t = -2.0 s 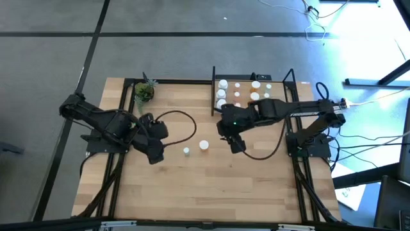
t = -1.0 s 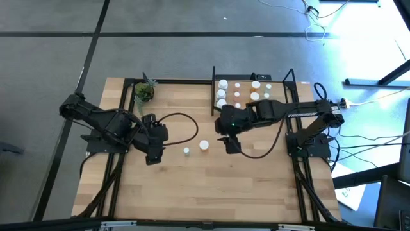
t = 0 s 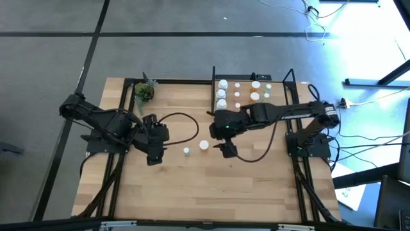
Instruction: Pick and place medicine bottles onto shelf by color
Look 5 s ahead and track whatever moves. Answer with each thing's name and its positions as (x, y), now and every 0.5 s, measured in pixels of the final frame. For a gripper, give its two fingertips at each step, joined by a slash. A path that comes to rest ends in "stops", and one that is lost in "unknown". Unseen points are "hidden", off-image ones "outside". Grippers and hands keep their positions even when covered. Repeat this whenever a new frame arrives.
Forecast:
robot's left gripper: (165, 135)/(167, 148) (165, 135)/(167, 148) (165, 135)/(167, 148) (165, 135)/(167, 148) (165, 135)/(167, 148) (165, 135)/(167, 148) (165, 135)/(167, 148) (165, 135)/(167, 148) (165, 135)/(167, 148) (165, 134)/(167, 148) (172, 127)/(175, 140)
robot's right gripper: (214, 148)/(211, 133) (209, 150)/(205, 133) (206, 155)/(201, 139) (205, 152)/(202, 137) (204, 153)/(201, 139) (204, 153)/(201, 142) (204, 152)/(202, 144) (208, 152)/(207, 144) (212, 149)/(213, 140) (237, 138)/(240, 129) (250, 124)/(255, 117)

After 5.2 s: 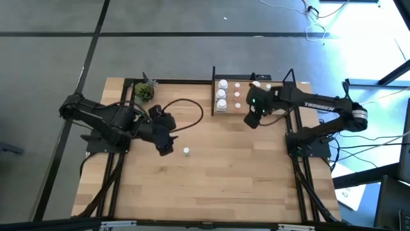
robot's left gripper: (174, 124)/(178, 137) (175, 118)/(181, 130) (175, 116)/(181, 128) (175, 116)/(181, 128) (175, 116)/(181, 128) (174, 119)/(179, 131) (179, 138)/(181, 151) (179, 154)/(181, 166) (174, 158)/(176, 170) (175, 156)/(178, 167) (175, 148)/(178, 159)
robot's right gripper: (250, 117)/(255, 110) (250, 111)/(255, 105) (249, 110)/(254, 104) (249, 110)/(254, 103) (248, 106)/(254, 99) (248, 96)/(254, 88) (247, 107)/(249, 96) (244, 126)/(244, 114) (239, 133)/(238, 121) (235, 135)/(234, 123) (227, 135)/(226, 123)

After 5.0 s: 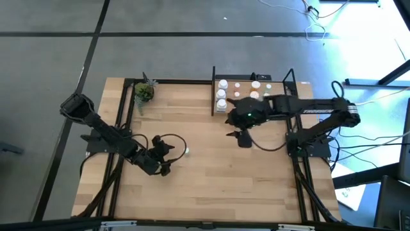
small green bottle with white cap: (186, 152) (186, 152) (186, 152) (186, 152) (186, 152) (186, 152) (186, 152) (187, 152) (187, 151) (188, 150) (198, 145)
robot's left gripper: (175, 148)/(178, 159) (175, 150)/(178, 161) (173, 156)/(176, 166) (171, 158)/(172, 168) stops
robot's right gripper: (227, 135)/(226, 123) (211, 147)/(207, 136) (198, 153)/(194, 143) (191, 156)/(186, 146) (188, 155)/(184, 145) (187, 155)/(184, 145) (187, 155)/(184, 145) (187, 154)/(184, 146) (186, 153)/(184, 147) (187, 152)/(186, 148) (195, 146)/(195, 141)

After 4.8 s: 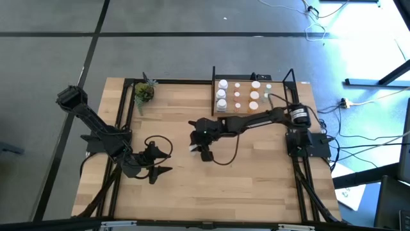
small green bottle with white cap: (193, 149) (206, 139) (236, 123) hidden hidden hidden hidden hidden hidden hidden hidden
robot's left gripper: (171, 157)/(173, 168) (171, 157)/(172, 169) (179, 151)/(179, 163) (188, 131)/(191, 145) (191, 113)/(195, 126) (190, 109)/(195, 121) stops
robot's right gripper: (191, 151)/(190, 146) (204, 141)/(204, 135) (234, 124)/(237, 119) (259, 113)/(262, 108) (272, 107)/(276, 105) (267, 103)/(272, 102) (265, 105)/(270, 104) stops

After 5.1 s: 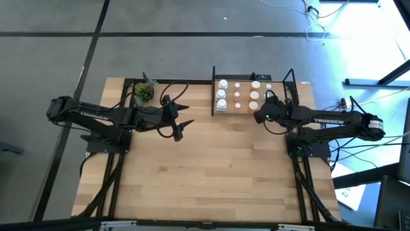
robot's left gripper: (189, 108)/(194, 120) (187, 107)/(191, 119) (185, 109)/(188, 122) (182, 101)/(187, 109) (168, 104)/(169, 105) (153, 113)/(153, 113) (149, 117)/(149, 117) (148, 119)/(148, 119) (155, 126)/(155, 126) (160, 132)/(160, 132) (160, 131)/(160, 132)
robot's right gripper: (264, 106)/(271, 103) (269, 100)/(276, 97) (266, 100)/(267, 100) (266, 99)/(266, 99) (281, 102)/(281, 102) (284, 121)/(284, 121) (285, 124)/(285, 124) (277, 126)/(277, 126) (266, 132)/(266, 131) (262, 135)/(262, 135) (260, 135)/(260, 135)

